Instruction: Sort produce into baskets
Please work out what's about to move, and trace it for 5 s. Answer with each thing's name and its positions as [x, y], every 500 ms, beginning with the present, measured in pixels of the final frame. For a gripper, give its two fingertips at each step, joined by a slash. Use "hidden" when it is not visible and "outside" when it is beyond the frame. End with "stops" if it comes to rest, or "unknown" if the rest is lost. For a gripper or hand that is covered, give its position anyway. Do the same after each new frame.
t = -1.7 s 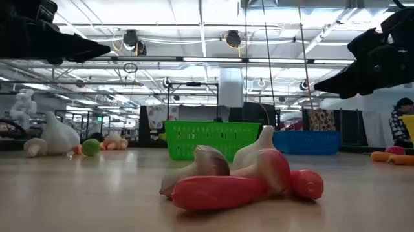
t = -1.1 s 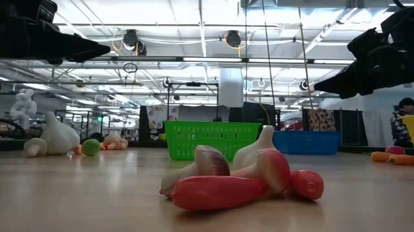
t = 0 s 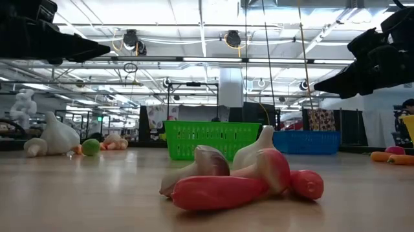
robot's left gripper: [110, 50]/[97, 46] [110, 50]/[97, 46] [110, 50]/[97, 46] [110, 50]/[97, 46] [108, 37]/[87, 16] [106, 20]/outside [126, 52]/[122, 42] [131, 58]/[117, 40] [142, 73]/[136, 65] [148, 72]/[144, 64] [149, 72]/[146, 61]
robot's right gripper: [313, 89]/[313, 89] [313, 89]/[313, 89] [313, 89]/[313, 89] [313, 88]/[313, 88] [310, 58]/[310, 58] [304, 46]/[304, 46] [262, 32]/[262, 32] [252, 43]/[252, 47] [330, 80]/[333, 82] [366, 131]/[369, 129] [378, 160]/[380, 157]

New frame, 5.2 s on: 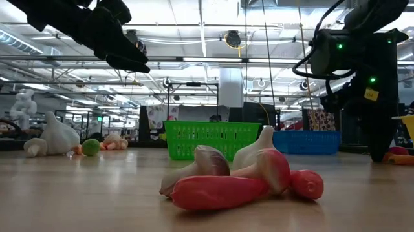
orange carrot: [384, 157] [358, 143] [307, 116] [222, 95] [213, 105] hidden hidden hidden hidden hidden hidden
red chili pepper: [303, 184] [303, 184] [303, 184] [303, 184] [303, 184] [303, 184] [303, 184] [303, 184] [303, 184] [286, 181] [266, 178]
red chili pepper: [221, 193] [221, 193] [221, 193] [221, 193] [221, 193] [221, 193] [221, 193] [221, 193] [221, 193] [216, 198] [211, 205]
brown-capped mushroom: [197, 171] [197, 171] [197, 171] [197, 171] [197, 171] [197, 171] [197, 171] [197, 171] [197, 171] [181, 171] [162, 171]
red-capped mushroom: [261, 173] [261, 173] [261, 173] [261, 173] [261, 173] [261, 173] [261, 173] [261, 173] [261, 173] [231, 170] [193, 167]
white garlic bulb: [258, 156] [258, 156] [258, 156] [258, 156] [258, 156] [258, 156] [258, 156] [258, 156] [258, 156] [254, 156] [248, 157]
robot's left gripper: [149, 71]/[146, 61] [149, 72]/[146, 62] [147, 75]/[144, 66] [146, 77]/[143, 69] [142, 84]/[140, 76] stops
robot's right gripper: [379, 162]/[382, 159] [375, 162]/[375, 162] [288, 113]/[289, 114] [211, 88]/[212, 89] [203, 105]/[205, 107] [196, 91]/[199, 95] [208, 67]/[205, 77] [277, 26]/[251, 42] [355, 121]/[303, 121] [325, 165]/[278, 154] [289, 161]/[256, 153]

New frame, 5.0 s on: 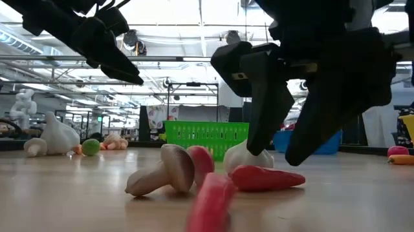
red chili pepper: [266, 178] [266, 178] [265, 178] [264, 178] [237, 129] [200, 57] [200, 87] [207, 105] hidden hidden hidden
red chili pepper: [211, 205] [221, 204] stops
robot's left gripper: [143, 83]/[137, 74] [143, 83]/[137, 74] [142, 84]/[137, 74] [142, 84]/[137, 74] [143, 83]/[137, 75] [141, 85]/[135, 78] [149, 71]/[154, 65] [147, 76]/[151, 69] [134, 63]/[137, 54] [131, 52]/[131, 40] [133, 48]/[133, 36]
robot's right gripper: [289, 161]/[256, 153] [275, 159]/[249, 153] [284, 179]/[261, 174] [289, 192]/[271, 186] [262, 162]/[261, 162] [202, 41]/[202, 41] [205, 97]/[205, 97] [214, 105]/[214, 105] [211, 102]/[211, 102] [175, 58]/[177, 64] [200, 81]/[204, 85]

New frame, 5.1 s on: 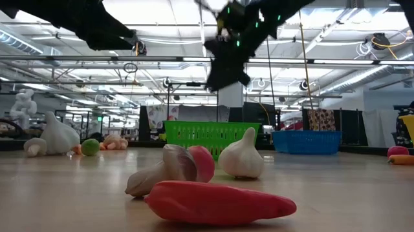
robot's left gripper: [133, 48]/[133, 36] [135, 41]/[135, 29] [134, 44]/[134, 33] [135, 43]/[135, 31] [137, 37]/[137, 25] [136, 39]/[136, 27] [137, 44]/[136, 34] [137, 44]/[136, 34] [135, 49]/[134, 39] [135, 53]/[134, 43] [136, 56]/[135, 47]
robot's right gripper: [205, 90]/[210, 94] [204, 116]/[211, 119] [203, 134]/[210, 136] [204, 139]/[211, 142] [202, 144]/[210, 147] [203, 144]/[209, 146] [188, 130]/[195, 132] [187, 131]/[194, 132] [189, 126]/[197, 124] [192, 141]/[199, 139] [187, 149]/[195, 148]

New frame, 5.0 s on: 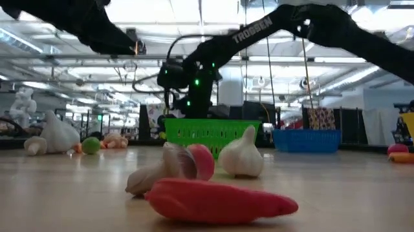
robot's left gripper: [136, 56]/[135, 47] [138, 58]/[138, 50] [139, 63]/[139, 56] [120, 76]/[125, 76] [124, 68]/[129, 65] [127, 65]/[133, 61] [129, 60]/[135, 57] [135, 83]/[143, 83] [175, 112]/[179, 112] [196, 136]/[196, 137] [195, 150]/[192, 152]
robot's right gripper: [187, 149]/[195, 148] [192, 149]/[197, 148] [197, 136]/[202, 135] [203, 144]/[203, 144] [191, 128]/[192, 128] [191, 129]/[197, 130] [193, 130]/[204, 132] [232, 116]/[239, 114] [261, 104]/[270, 105] [262, 102]/[269, 105] [260, 103]/[267, 106]

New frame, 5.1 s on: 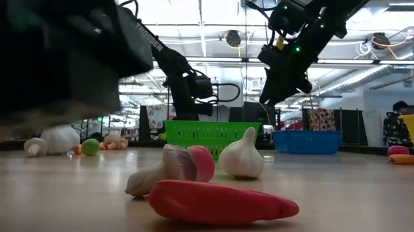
orange carrot: hidden hidden hidden hidden [201, 94] [200, 61] [194, 43] [195, 39] [199, 41] [203, 39] [204, 41]
robot's left gripper: [194, 150]/[190, 152] [190, 152]/[186, 153] [188, 152]/[187, 153] [195, 143]/[195, 143] [214, 86]/[214, 85] [213, 48]/[213, 48] [197, 25]/[197, 25] [201, 28]/[201, 28] [206, 29]/[206, 29] [210, 27]/[210, 27] [210, 30]/[210, 30]
robot's right gripper: [260, 103]/[267, 106] [257, 101]/[264, 104] [257, 101]/[264, 104] [257, 101]/[264, 104] [251, 110]/[258, 112] [213, 84]/[215, 88] [201, 50]/[204, 57] [200, 41]/[202, 51] [199, 34]/[201, 45] [199, 33]/[201, 41] [200, 36]/[200, 38]

